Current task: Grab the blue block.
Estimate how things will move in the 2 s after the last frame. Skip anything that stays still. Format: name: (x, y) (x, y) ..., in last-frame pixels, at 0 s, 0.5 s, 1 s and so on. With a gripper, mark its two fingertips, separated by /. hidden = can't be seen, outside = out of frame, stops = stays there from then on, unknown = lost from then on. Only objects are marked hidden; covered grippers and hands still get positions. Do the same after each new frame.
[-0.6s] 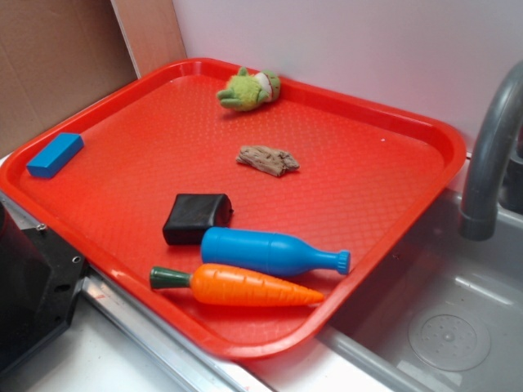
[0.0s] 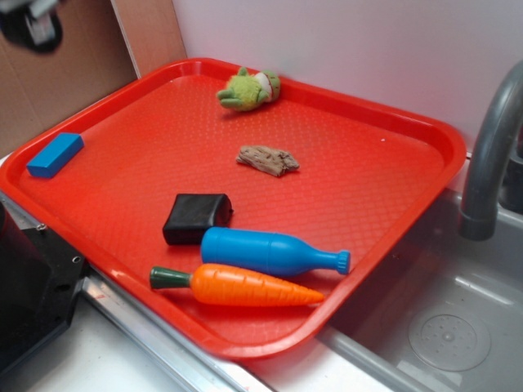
blue rectangular block: (56, 155) (56, 155) (56, 155) (55, 164) (54, 180)
robot's right gripper: outside/(36, 38) outside/(52, 117) (22, 158)/(65, 167) (57, 157)/(96, 172) (59, 183)/(90, 193)

